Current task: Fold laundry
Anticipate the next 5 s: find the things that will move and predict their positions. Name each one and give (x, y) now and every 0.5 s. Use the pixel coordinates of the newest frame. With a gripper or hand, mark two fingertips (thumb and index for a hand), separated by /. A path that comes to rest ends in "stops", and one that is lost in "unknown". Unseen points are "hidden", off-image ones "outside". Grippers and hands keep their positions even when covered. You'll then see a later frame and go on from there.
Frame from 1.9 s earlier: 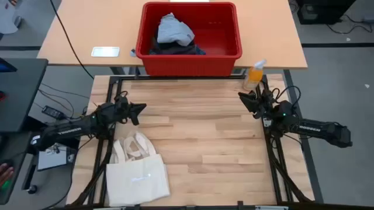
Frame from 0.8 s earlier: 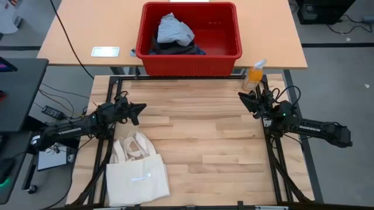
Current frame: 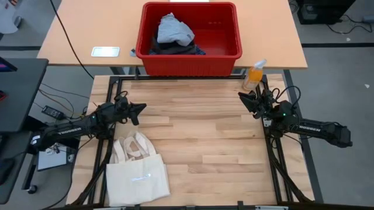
hand on the right: outside outside outside outside outside outside outside (195, 180)/(216, 158) (190, 169)/(209, 148) (186, 170)/(204, 149) (183, 178)/(197, 154)
robot's left gripper: (147, 105)/(147, 106) (142, 94)/(142, 95) (142, 93)/(142, 93) (137, 88)/(137, 87) (126, 84)/(125, 84) (149, 82)/(149, 82) (152, 67)/(152, 67) (148, 67)/(152, 68) (144, 65)/(152, 67) (142, 64)/(149, 65) (142, 64)/(149, 65)
robot's right gripper: (240, 96)/(238, 93) (240, 96)/(238, 93) (240, 96)/(239, 92) (261, 78)/(257, 77) (271, 69)/(265, 68) (220, 52)/(221, 51) (190, 29)/(196, 25) (180, 29)/(189, 20) (178, 34)/(187, 26) (176, 40)/(183, 31) (172, 49)/(178, 39)

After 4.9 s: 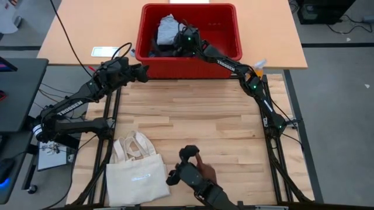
hand on the right: (182, 177)/(197, 153) (183, 182)/(198, 158) (183, 176)/(199, 154) (185, 176)/(200, 154) (186, 176)/(202, 153) (186, 176)/(201, 153) (186, 176)/(201, 153) (188, 174)/(201, 153) (189, 173)/(202, 153) (189, 172)/(202, 153) (189, 180)/(201, 160)
robot's right gripper: (171, 44)/(177, 34) (173, 53)/(178, 43) (173, 46)/(179, 37) (173, 55)/(178, 46) (177, 47)/(181, 39) (177, 47)/(181, 38) (175, 48)/(179, 40) (178, 50)/(182, 42) (179, 48)/(182, 42) (182, 43)/(182, 42) (179, 36)/(180, 35)

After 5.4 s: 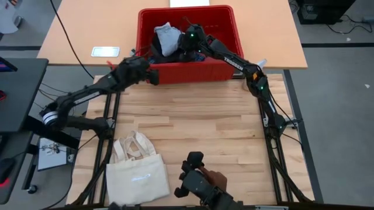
light grey t-shirt: (171, 39) (168, 41) (167, 40) (167, 40) (167, 41) (169, 44) (170, 49) (171, 51) (176, 55) (183, 71) (185, 101)
hand on the left: outside (149, 206)/(135, 193) (154, 203)/(138, 187) (154, 199)/(135, 181) (153, 198)/(134, 181) (151, 204)/(137, 187) (151, 208)/(137, 193) (150, 209)/(137, 198) outside outside outside
hand on the right: (188, 188)/(199, 167) (189, 188)/(202, 165) (189, 187)/(201, 164) (187, 191)/(199, 167) (187, 195)/(202, 168) (190, 197)/(207, 167) (193, 198)/(207, 169) (196, 201)/(206, 176) (202, 206)/(212, 184) outside outside
robot's left gripper: (152, 66)/(160, 70) (161, 45)/(171, 54) (164, 41)/(172, 53) (162, 40)/(171, 50) (163, 43)/(165, 45) (166, 48)/(167, 49) (166, 48)/(166, 49) (168, 54)/(169, 55) (169, 55)/(169, 56) (177, 78)/(177, 78) (177, 104)/(177, 105)
robot's right gripper: (179, 44)/(179, 42) (178, 40)/(179, 39) (179, 36)/(179, 35) (177, 38)/(177, 36) (175, 40)/(176, 38) (177, 49)/(181, 41) (180, 51)/(184, 42) (179, 55)/(180, 49) (185, 53)/(186, 51) (195, 71)/(195, 69) (200, 100)/(200, 97)

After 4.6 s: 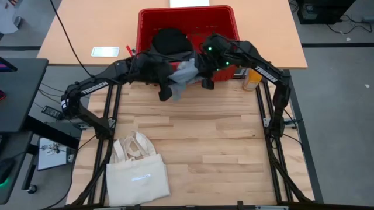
light grey t-shirt: (183, 76) (185, 107) (187, 115) (188, 111) (189, 110) (191, 119) (193, 126) (196, 129) stops
robot's left gripper: (177, 82)/(177, 82) (176, 108)/(176, 109) (178, 116)/(178, 116) (179, 105)/(179, 105) (181, 107)/(181, 108) (179, 118)/(180, 121) (179, 135)/(180, 145) (188, 134)/(191, 143) (191, 133)/(193, 138) (194, 113)/(197, 118) (190, 96)/(192, 99)
robot's right gripper: (195, 76)/(196, 74) (199, 102)/(200, 100) (203, 114)/(203, 111) (203, 103)/(203, 101) (206, 113)/(206, 111) (204, 117)/(204, 113) (214, 130)/(213, 118) (207, 133)/(210, 123) (206, 133)/(209, 126) (200, 116)/(202, 108) (196, 109)/(200, 104)

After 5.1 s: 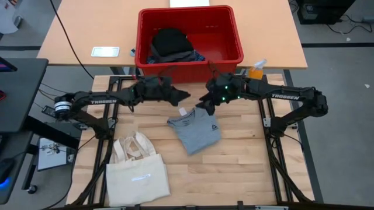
red plastic bin: (188, 45) (188, 45) (188, 45) (188, 45) (188, 45) (182, 47) stops
dark grey garment: (172, 53) (172, 53) (172, 53) (172, 53) (172, 53) (167, 55) stops
blue plaid garment: (176, 57) (176, 57) (176, 57) (176, 57) (176, 57) (172, 59) (171, 61) stops
hand on the left: outside outside outside outside (160, 188)/(149, 180) (157, 192)/(146, 182) outside outside (156, 192)/(136, 170) (154, 188)/(134, 167) (153, 184)/(132, 163)
hand on the right: outside outside outside (222, 197)/(235, 174) (212, 188)/(225, 168) (208, 187)/(221, 168) (207, 195)/(221, 175) (207, 196)/(220, 175) (207, 197)/(220, 176) stops
robot's left gripper: (188, 92)/(190, 94) (181, 66)/(182, 66) (170, 47)/(174, 48) (165, 48)/(169, 46) (163, 48)/(168, 44) (153, 59)/(163, 55) (165, 64)/(174, 64) (166, 38)/(175, 45) (163, 47)/(168, 57) (164, 50)/(168, 60) (161, 40)/(165, 50)
robot's right gripper: (196, 105)/(199, 99) (200, 70)/(205, 65) (204, 46)/(208, 42) (195, 37)/(200, 33) (190, 41)/(195, 37) (190, 44)/(195, 40) (189, 57)/(194, 53) (190, 58)/(194, 55) stops

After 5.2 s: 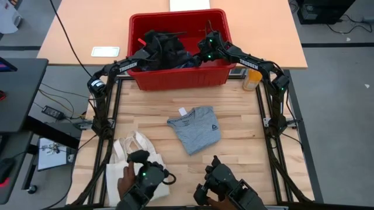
black garment: (166, 46) (166, 46) (166, 46) (167, 46) (169, 48) (174, 50) (176, 49) (177, 49) (182, 52) (188, 59) (196, 72)
hand on the left: (152, 183)/(131, 162) (153, 183)/(134, 163) (153, 182)/(136, 161) (152, 184)/(136, 164) (151, 190)/(136, 169) (156, 198)/(143, 177) (158, 200)/(144, 178) (159, 204)/(146, 180) (157, 207)/(144, 186) outside outside
hand on the right: (207, 199)/(220, 177) (207, 200)/(220, 177) (206, 202)/(218, 178) (206, 202)/(217, 178) (206, 201)/(216, 177) (202, 202)/(215, 173) (202, 200)/(214, 171) (201, 201)/(216, 171) (210, 205)/(221, 180) (225, 209)/(236, 201) outside
robot's left gripper: (156, 37)/(162, 46) (158, 40)/(163, 47) (160, 45)/(164, 53) (159, 44)/(160, 45) (163, 46)/(163, 46) (169, 48)/(170, 49) (173, 42)/(174, 43) (176, 42)/(177, 43) (176, 47)/(177, 48) (180, 53)/(180, 54) (185, 83)/(185, 83)
robot's right gripper: (188, 60)/(192, 57) (188, 61)/(192, 58) (187, 62)/(191, 59) (186, 64)/(190, 60) (187, 59)/(190, 52) (183, 58)/(186, 48) (185, 54)/(189, 44) (184, 50)/(189, 41) (190, 47)/(190, 46) (200, 59)/(201, 58) (210, 82)/(210, 80)

